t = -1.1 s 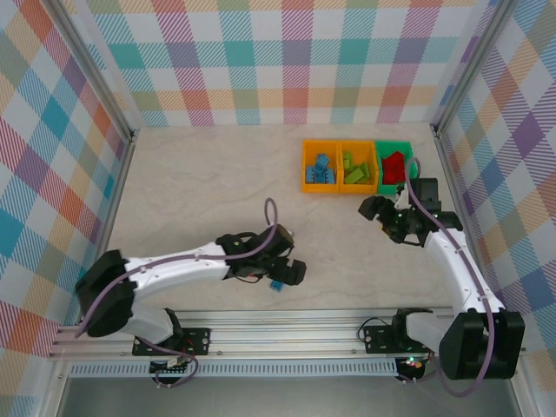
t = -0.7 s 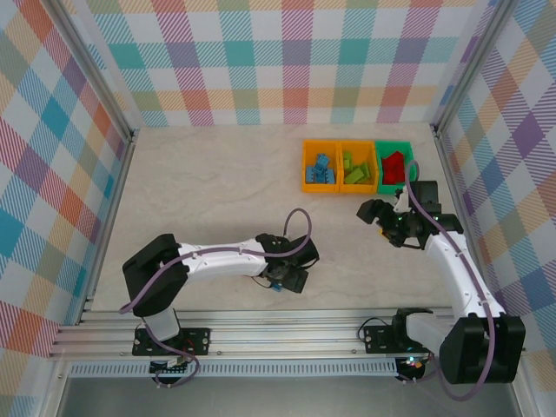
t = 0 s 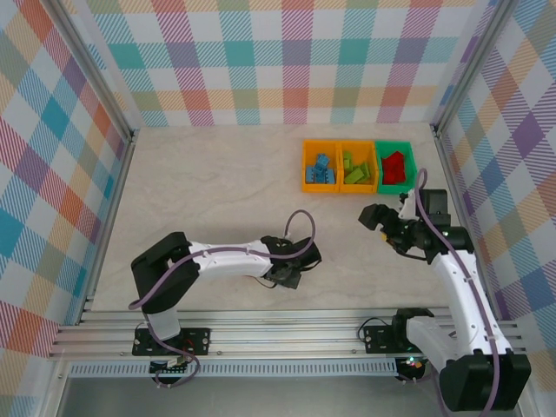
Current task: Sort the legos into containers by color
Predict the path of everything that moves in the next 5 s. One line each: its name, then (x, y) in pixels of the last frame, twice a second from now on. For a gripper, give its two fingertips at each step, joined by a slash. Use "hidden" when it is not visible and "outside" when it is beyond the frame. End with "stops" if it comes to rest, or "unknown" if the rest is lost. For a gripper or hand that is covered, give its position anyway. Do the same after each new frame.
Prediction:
small red lego brick: hidden (248, 268) (248, 268) (248, 268) (248, 268) hidden hidden hidden hidden hidden (387, 153)
robot's left gripper: (280, 273)/(288, 276) (328, 177)/(336, 179) (328, 150)/(335, 151) (313, 145)/(332, 149) (217, 201)/(241, 236) (191, 280)/(198, 321) (193, 284)/(197, 325) (230, 262)/(235, 302) (260, 223)/(277, 253) (262, 219)/(285, 243) (219, 216)/(251, 225)
robot's right gripper: (361, 218)/(381, 234) (363, 215)/(383, 231) (363, 221)/(383, 237) (361, 222)/(379, 237) (281, 260)/(307, 251) (244, 279)/(262, 260) (245, 273)/(252, 264) (264, 237)/(272, 232) (351, 182)/(360, 184) (390, 144)/(397, 149) (390, 137)/(403, 147)

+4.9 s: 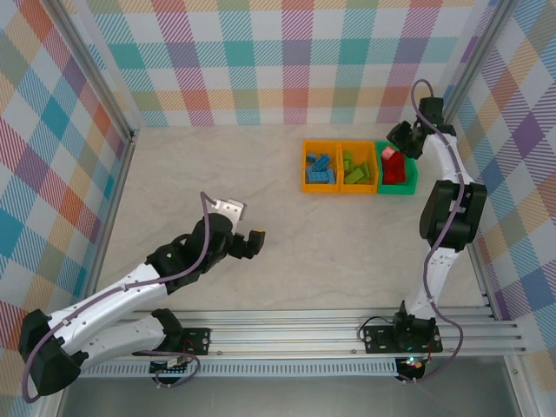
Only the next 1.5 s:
robot's left gripper: (226, 218)/(258, 230) (189, 204)/(223, 209) (170, 215)/(202, 215) (177, 211)/(206, 209)
robot's right gripper: (392, 138)/(401, 146) (389, 161)/(409, 174) (385, 211)/(413, 220) (373, 202)/(401, 205)

